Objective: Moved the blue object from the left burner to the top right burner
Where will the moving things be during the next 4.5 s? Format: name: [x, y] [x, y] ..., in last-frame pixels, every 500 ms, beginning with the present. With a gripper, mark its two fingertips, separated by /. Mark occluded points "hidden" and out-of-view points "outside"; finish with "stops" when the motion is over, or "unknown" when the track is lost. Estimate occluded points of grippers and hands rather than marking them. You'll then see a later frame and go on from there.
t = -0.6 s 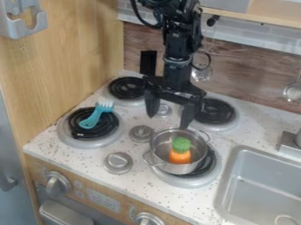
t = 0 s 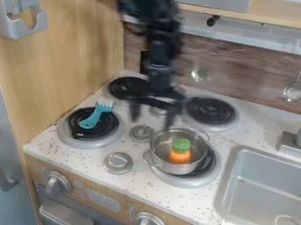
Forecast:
blue dish brush: [97, 114] [98, 114] [98, 113] [99, 114] [100, 114] [120, 108] [153, 101] [183, 100] [199, 103] [204, 108]
black robot gripper: [134, 121]/[166, 130] [116, 116]/[146, 124] [99, 111]/[126, 119] [89, 109]/[114, 116] [91, 110]/[111, 116] [113, 105]/[132, 111] [147, 94]/[167, 102] [178, 93]/[194, 104] [198, 96]/[213, 104] [192, 106]/[215, 115]

